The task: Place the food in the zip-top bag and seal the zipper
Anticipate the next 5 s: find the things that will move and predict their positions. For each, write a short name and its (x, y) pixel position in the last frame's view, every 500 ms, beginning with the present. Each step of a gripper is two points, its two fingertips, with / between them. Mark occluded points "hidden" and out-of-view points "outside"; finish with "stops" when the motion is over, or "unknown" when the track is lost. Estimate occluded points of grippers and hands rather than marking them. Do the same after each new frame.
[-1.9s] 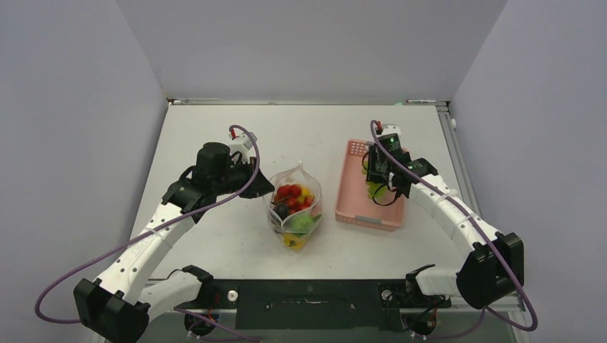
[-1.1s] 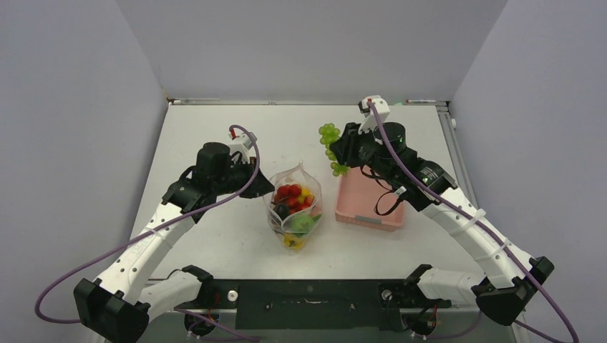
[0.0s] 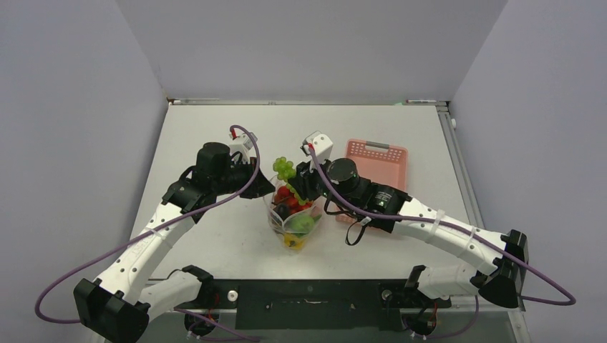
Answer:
green grape bunch: (288, 178) (286, 188) (292, 198) (290, 200) (292, 202) (296, 204) (297, 210) (293, 224) (289, 234) stops
clear zip-top bag of food: (295, 208) (295, 209) (294, 210) (293, 210) (294, 211) (294, 212) (293, 216) (289, 226) (285, 233) stops
robot's left gripper: (275, 188)/(275, 188) (275, 188)/(275, 188) (275, 188)/(275, 188) (275, 188)/(275, 188) (275, 188)/(275, 188) (275, 188)/(275, 188) (280, 190)/(280, 190) (286, 210)/(286, 210) stops
robot's right gripper: (290, 178)/(294, 175) (290, 191)/(294, 188) (298, 202)/(302, 198) (297, 197)/(304, 192) (286, 191)/(306, 179) (304, 178)/(330, 164) (318, 183)/(339, 162) (322, 223)/(326, 196) (311, 247)/(310, 227) (306, 242)/(306, 230) (303, 236)/(303, 229)

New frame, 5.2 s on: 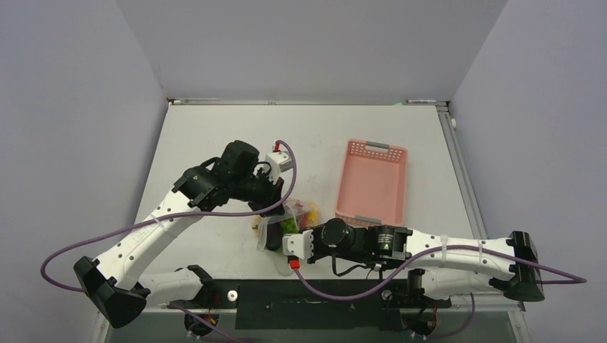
green grape bunch: (289, 234) (286, 232) (289, 246) (292, 255) (289, 261) (287, 259) (285, 254) (283, 250) (280, 243) (281, 243) (281, 247)
clear zip-top bag of food: (285, 234) (282, 232) (282, 243) (286, 250) (289, 256) (287, 255) (284, 252) (281, 249) (275, 244) stops
robot's left gripper: (284, 212)/(284, 212) (283, 213)/(283, 213) (271, 204)/(275, 208) (271, 204)/(280, 224) (278, 203)/(283, 235) (292, 210)/(290, 243) (293, 217)/(289, 248) (286, 217)/(286, 249) (286, 212)/(287, 243) (283, 213)/(286, 237) (281, 221)/(282, 225)
robot's right gripper: (303, 234)/(303, 232) (304, 231)/(304, 229) (305, 225)/(305, 223) (303, 232)/(303, 230) (299, 240)/(299, 238) (296, 241)/(296, 239) (287, 235)/(287, 233) (288, 224)/(289, 222) (284, 222)/(285, 221) (282, 217)/(283, 215) (283, 214)/(284, 213)

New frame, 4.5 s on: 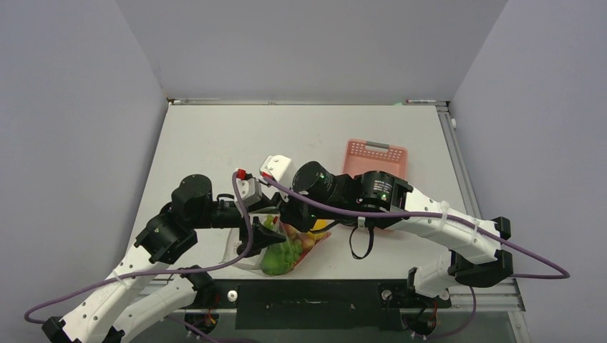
green grape bunch: (282, 243) (281, 248) (279, 252) (278, 256) (277, 261) stops
clear zip-top bag of food: (277, 243) (276, 246) (275, 250) (275, 253) (274, 257) (273, 260) (274, 259) (277, 259) (281, 261) stops
robot's left gripper: (283, 214)/(286, 236) (281, 222)/(281, 223) (282, 227)/(282, 227) (282, 236)/(282, 236) (282, 239)/(282, 239) (282, 239)/(282, 239) (282, 239)/(282, 239) (282, 235)/(280, 243) (282, 226)/(279, 245) (283, 224)/(281, 239) (285, 224)/(283, 236)
robot's right gripper: (282, 217)/(283, 215) (283, 214)/(284, 213) (285, 215)/(286, 213) (291, 221)/(300, 200) (302, 243)/(306, 215) (289, 250)/(291, 222) (285, 241)/(285, 240) (283, 242)/(283, 242) stops

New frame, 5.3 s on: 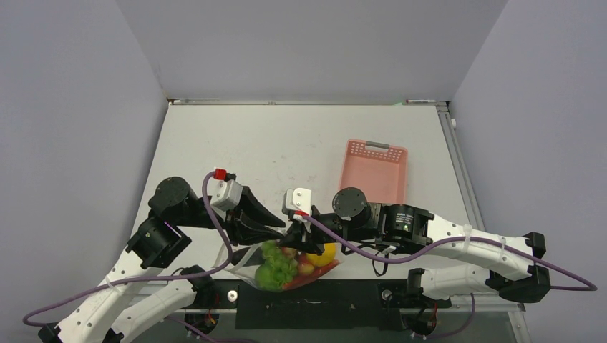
green grape bunch: (278, 262) (277, 264) (275, 265) (277, 267) (275, 267) (272, 266) (270, 264) (275, 261) (283, 257) (288, 255) (291, 254)
clear zip-top bag of food: (282, 261) (279, 261) (275, 262) (278, 264) (277, 264) (276, 262) (275, 260) (282, 257) (292, 255) (297, 253) (300, 252)
robot's right gripper: (279, 243)/(279, 242) (279, 243)/(279, 241) (281, 246)/(284, 223) (286, 247)/(287, 225) (279, 246)/(279, 233) (274, 243)/(275, 235) (273, 240)/(273, 240) (279, 237)/(279, 237) (281, 233)/(281, 233) (284, 231)/(284, 231) (287, 229)/(287, 229)

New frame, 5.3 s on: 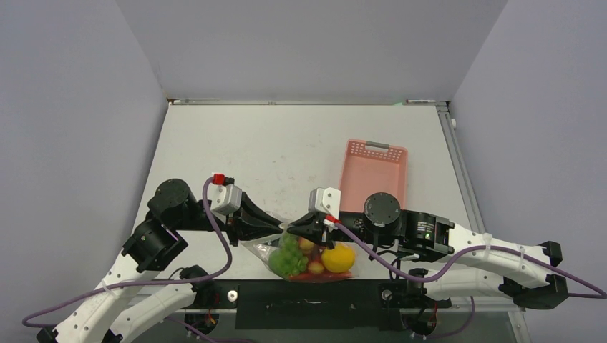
green grape bunch: (292, 254) (297, 250) (304, 244) (312, 239) (298, 249) (277, 263) (283, 260) (284, 261) (278, 265) stops
clear zip-top bag of food: (303, 251) (308, 247) (315, 242) (321, 235) (299, 246) (274, 261) (286, 258) (285, 259) (273, 264) (277, 264) (280, 264)
robot's left gripper: (283, 227)/(283, 227) (284, 226)/(284, 226) (286, 225)/(286, 225) (285, 224)/(285, 224) (280, 235)/(280, 236) (280, 238)/(280, 238) stops
robot's right gripper: (287, 227)/(287, 227) (289, 223)/(289, 222) (303, 209)/(303, 209) (321, 199)/(321, 199) (354, 176)/(354, 176) (326, 193)/(330, 185) (301, 221)/(310, 193) (289, 246)/(291, 219) (290, 250)/(290, 229) (289, 244)/(289, 243) (288, 244)/(288, 244)

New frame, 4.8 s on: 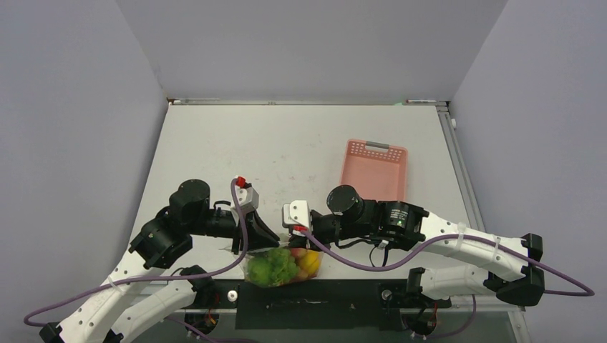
green grape bunch: (281, 265) (284, 266) (293, 264) (293, 262) (294, 261) (294, 261) (293, 261) (293, 262) (299, 255) (306, 249) (312, 242)
clear zip-top bag of food: (280, 262) (282, 265) (294, 260) (294, 259) (295, 258) (296, 258) (296, 259) (296, 260) (300, 255) (304, 249) (308, 244)
robot's left gripper: (279, 242)/(279, 242) (281, 238)/(281, 241) (283, 231)/(283, 246) (283, 232)/(283, 248) (283, 234)/(284, 249) (285, 236)/(285, 245) (286, 236)/(286, 241) (286, 238)/(286, 239) (284, 236)/(284, 236) (279, 232)/(279, 232) (271, 232)/(271, 233)
robot's right gripper: (288, 245)/(288, 244) (290, 245)/(289, 245) (291, 245)/(291, 244) (291, 243)/(291, 243) (291, 242)/(291, 242) (291, 241)/(291, 241) (292, 241)/(292, 240) (292, 240)/(292, 240) (295, 234)/(295, 234) (307, 224)/(307, 223) (315, 216)/(315, 216)

